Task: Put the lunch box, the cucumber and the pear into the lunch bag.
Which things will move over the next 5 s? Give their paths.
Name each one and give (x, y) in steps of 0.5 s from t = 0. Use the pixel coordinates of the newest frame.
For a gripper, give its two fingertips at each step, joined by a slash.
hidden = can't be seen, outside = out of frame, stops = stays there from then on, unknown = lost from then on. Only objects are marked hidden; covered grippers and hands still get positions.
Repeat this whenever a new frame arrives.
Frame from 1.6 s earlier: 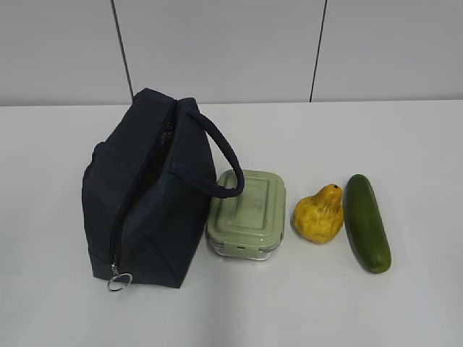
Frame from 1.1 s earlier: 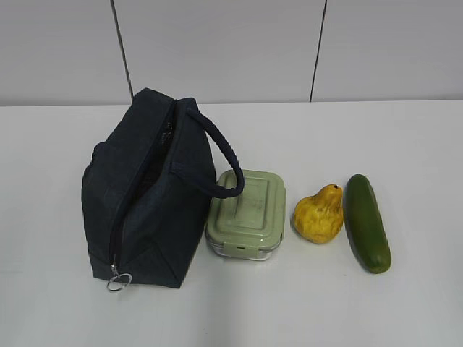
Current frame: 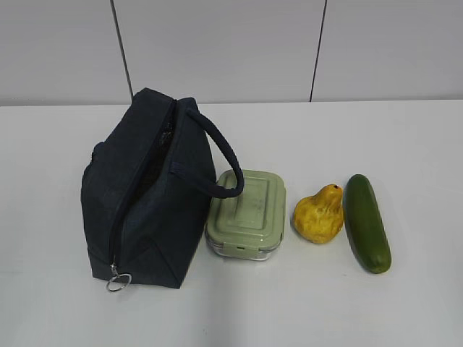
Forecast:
robot's left gripper: outside outside outside (65, 137)/(78, 133) (82, 133)/(95, 131) (102, 158)/(116, 159) (102, 171)/(116, 172) (108, 171)/(110, 171) stops
robot's right gripper: outside outside outside (419, 197)/(439, 201) (403, 177)/(418, 184) (392, 178)/(407, 184) (393, 178)/(408, 183) (384, 189)/(403, 196) (365, 206)/(390, 213) (360, 201)/(384, 209) (349, 219)/(375, 223)

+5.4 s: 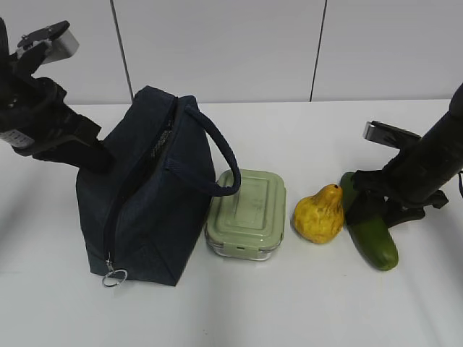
green cucumber: (368, 222) (273, 148) (177, 74) (158, 131) (182, 175) (157, 180) (158, 184) stops
yellow pear: (319, 215) (319, 215) (319, 215) (319, 215) (319, 215) (319, 215) (319, 215) (319, 215) (319, 215) (317, 216) (293, 158)
robot's left gripper: (109, 168)/(110, 168) (109, 167)/(110, 167) (110, 155)/(111, 155) stops
robot's right gripper: (352, 223)/(372, 226) (341, 99)/(360, 105) (161, 72)/(186, 80) (141, 136)/(165, 140) (165, 177)/(189, 178) (142, 164)/(180, 164) (258, 136)/(291, 124) (317, 167)/(347, 161) (314, 198)/(342, 192) (311, 206)/(333, 201) (306, 161)/(317, 160)

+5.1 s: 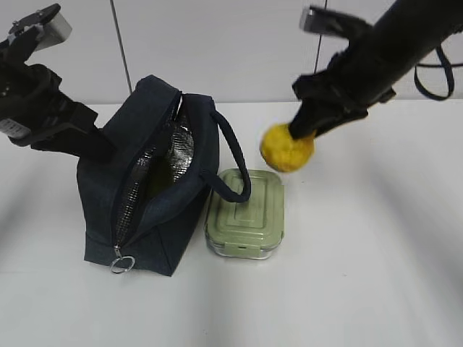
green-lidded lunch box: (245, 214) (245, 214) (245, 214) (245, 214) (245, 214) (245, 214) (245, 214) (242, 214) (239, 214) (280, 154) (243, 88)
yellow pear: (288, 146) (195, 87) (165, 151) (172, 181) (176, 173) stops
robot's right gripper: (296, 135)/(307, 134) (202, 67)/(214, 68) (184, 153)/(195, 149) (170, 156)/(202, 148) (253, 131)/(284, 138) (262, 181)/(290, 195) (259, 199)/(286, 213) (256, 204)/(278, 216) (259, 207)/(271, 215) (312, 147)/(323, 155) (283, 55)/(294, 66)

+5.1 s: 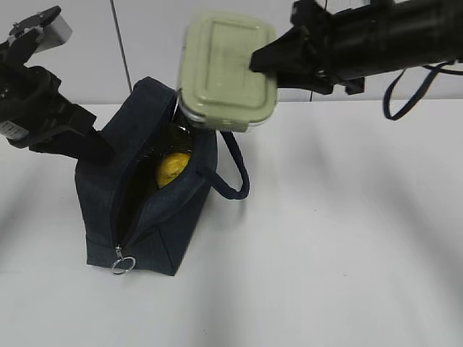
dark blue lunch bag: (147, 179) (151, 182) (150, 183) (149, 183) (147, 184) (144, 184) (144, 184) (145, 183) (175, 179) (206, 182) (215, 185)
green-lidded lunch box: (227, 72) (201, 132) (184, 159) (169, 177) (153, 195) (152, 190) (152, 190) (155, 190) (180, 183) (210, 185) (218, 188)
robot's left gripper: (108, 159)/(109, 159) (108, 159)/(109, 159) (110, 158)/(111, 158) (109, 159)/(110, 159) (110, 161)/(111, 161) (110, 161)/(111, 161) (110, 161)/(111, 161) (111, 161)/(112, 161) (128, 145)/(129, 145) (166, 148)/(167, 148) (152, 140)/(169, 140)
robot's right gripper: (254, 62)/(266, 72) (213, 123)/(227, 130) (217, 152)/(232, 158) (168, 138)/(185, 144) (139, 159)/(170, 166) (169, 108)/(200, 112) (184, 138)/(211, 137) (199, 141)/(200, 141) (233, 129)/(234, 129) (264, 142)/(264, 142) (245, 136)/(281, 132)

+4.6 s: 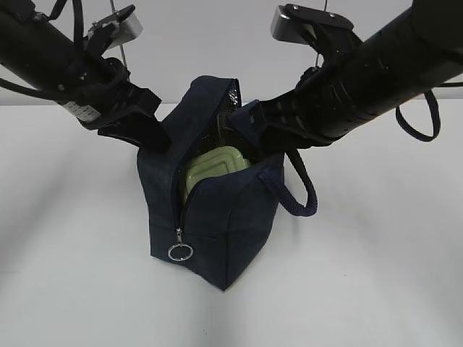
dark blue lunch bag: (212, 184) (216, 185) (220, 187) (222, 188) stops
green-lidded lunch box: (216, 187) (218, 189) (221, 191) (223, 192) stops
robot's left gripper: (165, 149)/(166, 149) (145, 123)/(164, 124) (91, 98)/(113, 105) (65, 140)/(88, 147) (51, 159)/(73, 169) (51, 159)/(73, 167) (52, 157)/(74, 164) stops
robot's right gripper: (262, 142)/(266, 142) (247, 135)/(282, 131) (274, 129)/(310, 118) (273, 251)/(307, 221) (211, 300)/(242, 262) (179, 301)/(210, 267) (171, 293)/(202, 263) (172, 289)/(202, 260) (167, 284)/(197, 258) (176, 278)/(191, 264) (187, 270)/(194, 263)

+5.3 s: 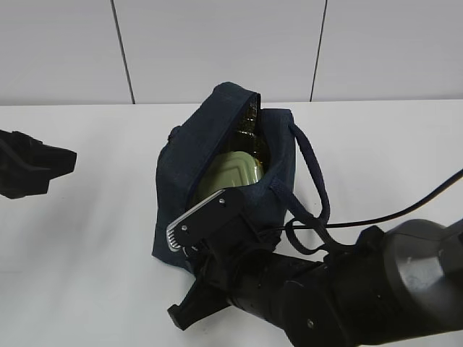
dark blue lunch bag: (225, 189) (225, 189) (225, 189) (225, 189) (225, 189) (222, 188) (216, 188) stops
robot's left gripper: (51, 155)/(74, 161) (51, 155)/(74, 161) (51, 155)/(74, 161) (51, 155)/(74, 161) (51, 155)/(74, 161) (51, 155)/(74, 161) (52, 157)/(74, 164) (106, 190)/(118, 203) (137, 218)/(144, 231) (156, 216)/(162, 226) (163, 222)/(164, 222)
robot's right gripper: (193, 266)/(200, 259) (191, 258)/(199, 251) (192, 259)/(200, 253) (198, 258)/(201, 256) (197, 261)/(197, 261) (188, 237)/(188, 237) (167, 202)/(167, 202) (166, 203)/(166, 203) (166, 202)/(166, 202) (167, 202)/(167, 202) (164, 189)/(164, 189)

